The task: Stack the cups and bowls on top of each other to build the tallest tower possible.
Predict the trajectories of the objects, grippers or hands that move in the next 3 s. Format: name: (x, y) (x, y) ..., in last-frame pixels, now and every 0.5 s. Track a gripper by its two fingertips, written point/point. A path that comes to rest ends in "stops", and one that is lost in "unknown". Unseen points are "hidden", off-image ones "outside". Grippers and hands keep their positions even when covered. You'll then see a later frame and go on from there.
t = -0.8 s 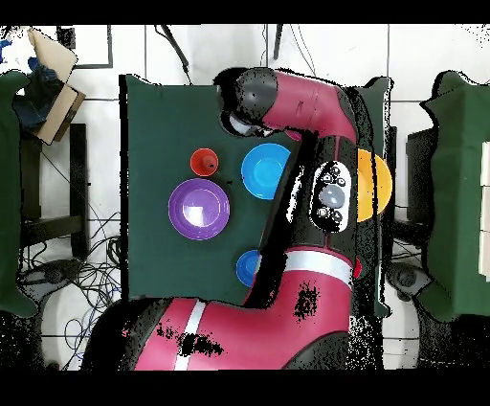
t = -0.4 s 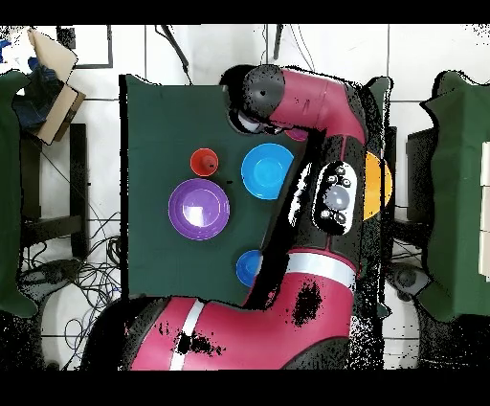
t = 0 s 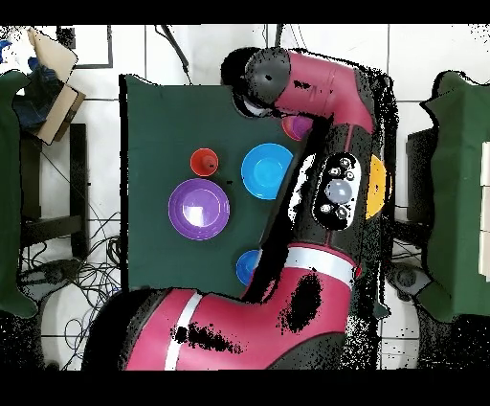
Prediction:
gripper: (273, 90)/(284, 103) (231, 92)/(243, 105) (204, 105)/(217, 118) (191, 131)/(204, 143) (195, 154)/(207, 165) (197, 177)/(208, 189) (199, 195)/(210, 206)

